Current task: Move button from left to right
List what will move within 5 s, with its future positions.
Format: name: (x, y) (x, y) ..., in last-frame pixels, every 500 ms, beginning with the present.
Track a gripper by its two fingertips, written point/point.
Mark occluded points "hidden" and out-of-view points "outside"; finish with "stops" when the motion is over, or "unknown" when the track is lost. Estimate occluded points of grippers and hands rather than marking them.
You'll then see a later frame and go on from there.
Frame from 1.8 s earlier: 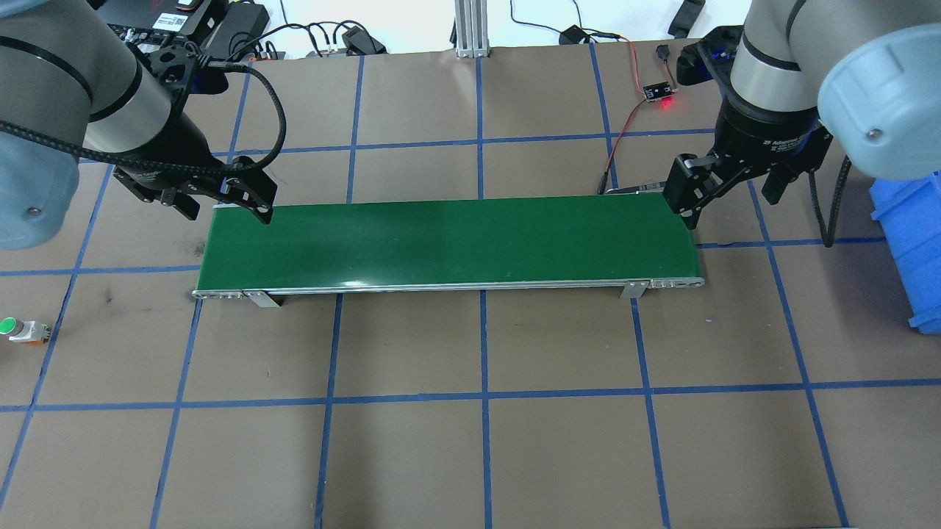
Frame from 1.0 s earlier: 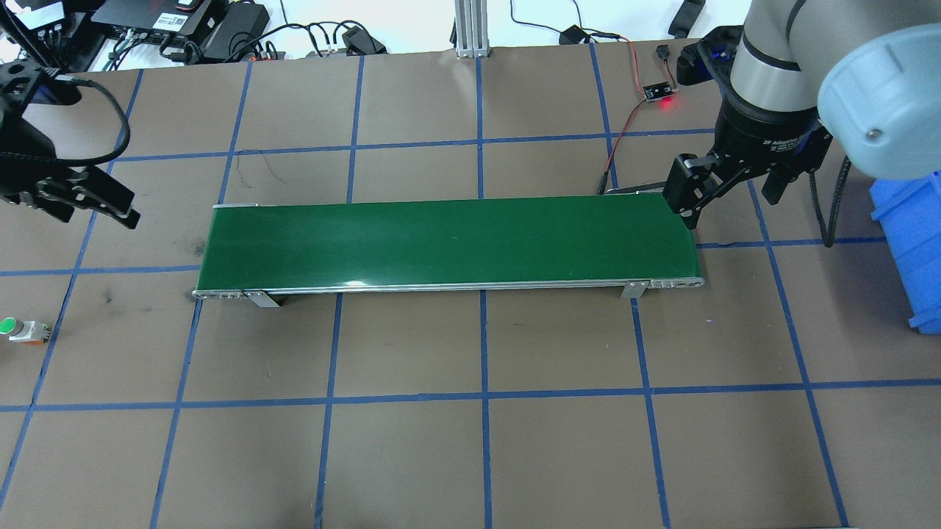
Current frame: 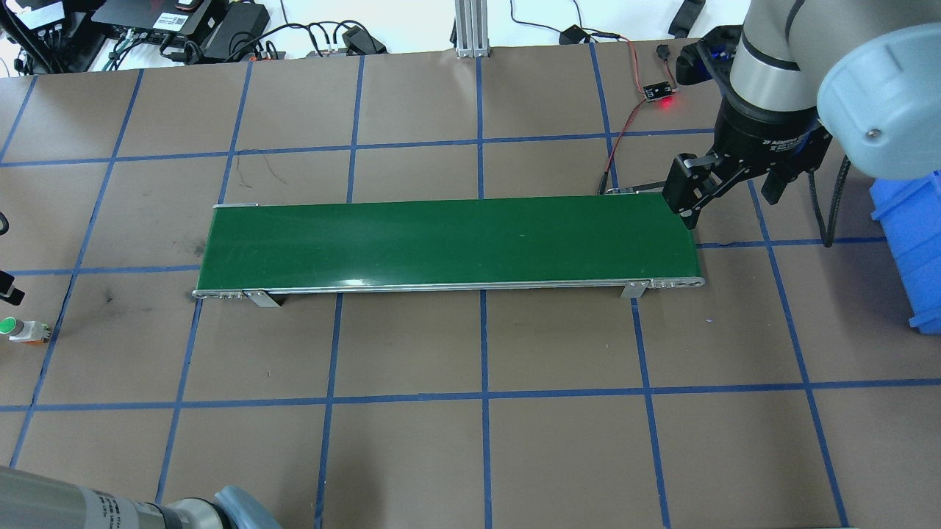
green push button with white and orange base: (25, 331) (25, 331) (25, 331) (25, 331) (25, 331) hidden hidden hidden hidden hidden (224, 227)
robot's left gripper: outside/(13, 301) outside/(15, 326) outside/(21, 324) outside/(35, 336) (27, 345)/(27, 345) (21, 323)/(21, 323) (49, 245)/(49, 245) (170, 203)/(170, 203) (211, 214)/(211, 214) (227, 230)/(227, 230) (200, 236)/(251, 231)

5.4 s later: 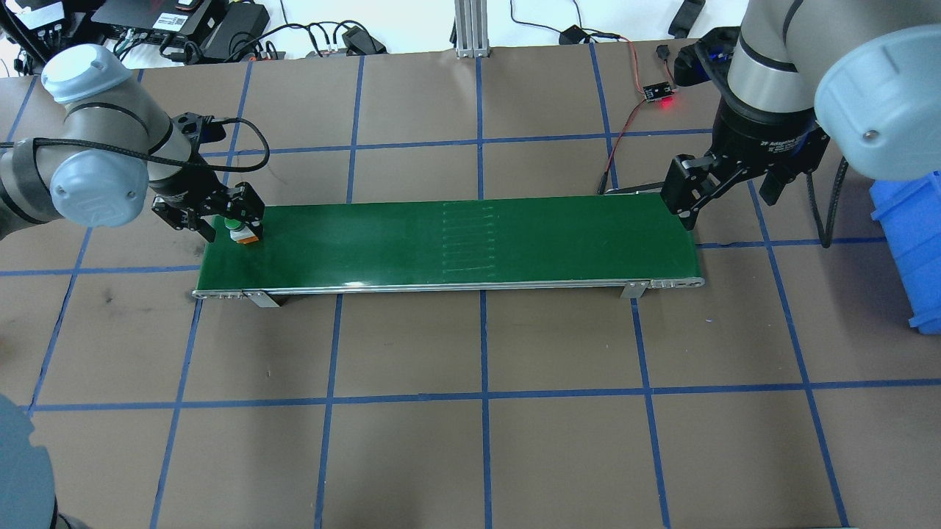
green push button with white and orange base: (241, 229) (263, 226) (305, 225) (335, 224) (368, 222) (403, 222) (428, 221) (460, 220) (505, 219) (536, 218) (571, 217)
robot's left gripper: (209, 236)/(261, 231) (240, 230)/(300, 219) (220, 236)/(288, 225) (211, 227)/(281, 216) (216, 229)/(285, 219) (220, 229)/(288, 221) (216, 223)/(283, 218) (217, 221)/(284, 217) (215, 212)/(282, 209) stops
robot's right gripper: (688, 225)/(765, 202) (691, 222)/(768, 199) (683, 211)/(757, 189) (654, 198)/(723, 180) (624, 191)/(687, 179) (597, 199)/(658, 197) (594, 195)/(653, 200) (589, 193)/(648, 201) (573, 185)/(629, 198) (554, 189)/(605, 202) (566, 214)/(590, 217)

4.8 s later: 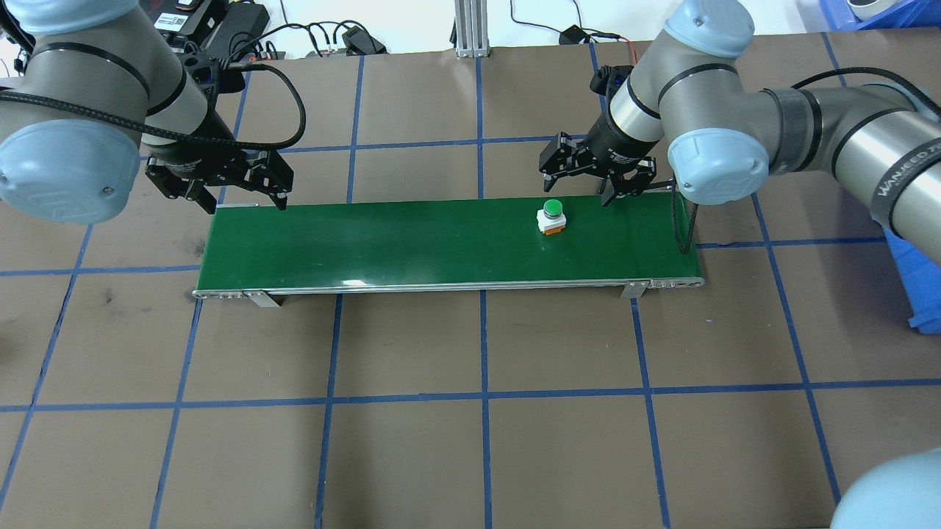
green push button with white and orange base: (551, 217) (595, 217) (645, 195) hidden hidden hidden hidden hidden hidden hidden hidden
robot's right gripper: (553, 199)/(586, 207) (587, 229)/(603, 229) (656, 198)/(670, 195) (848, 157)/(863, 150) outside outside outside outside outside outside (795, 148)/(869, 122)

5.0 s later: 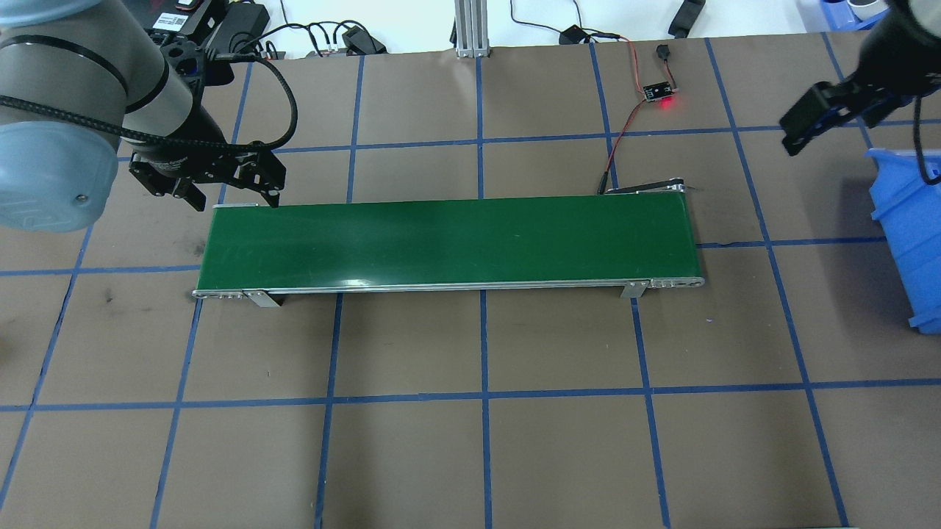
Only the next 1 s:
robot's right gripper: (787, 149)/(862, 123) (647, 193)/(723, 171) (639, 197)/(715, 175)

